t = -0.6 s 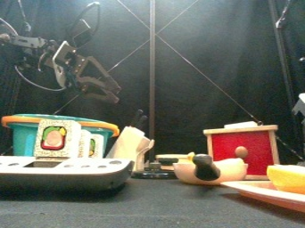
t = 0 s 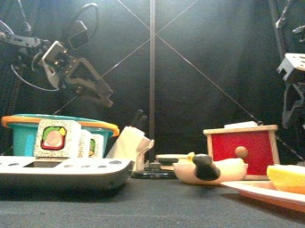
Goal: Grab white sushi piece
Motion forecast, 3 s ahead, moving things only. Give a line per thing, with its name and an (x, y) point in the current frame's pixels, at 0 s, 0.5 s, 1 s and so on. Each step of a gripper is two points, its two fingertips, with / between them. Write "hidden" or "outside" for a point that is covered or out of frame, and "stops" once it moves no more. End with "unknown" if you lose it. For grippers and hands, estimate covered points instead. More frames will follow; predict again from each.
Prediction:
left gripper: (112, 93)/(111, 105) (94, 110)/(98, 114) (84, 121)/(91, 122) (77, 127)/(89, 129) (75, 131)/(89, 135) (80, 131)/(92, 134) (87, 134)/(92, 135)
right gripper: (285, 127)/(303, 137) (232, 98)/(245, 110) (206, 95)/(216, 106) (198, 110)/(209, 118) (194, 123)/(205, 128) (196, 129)/(208, 134) (196, 130)/(207, 135)

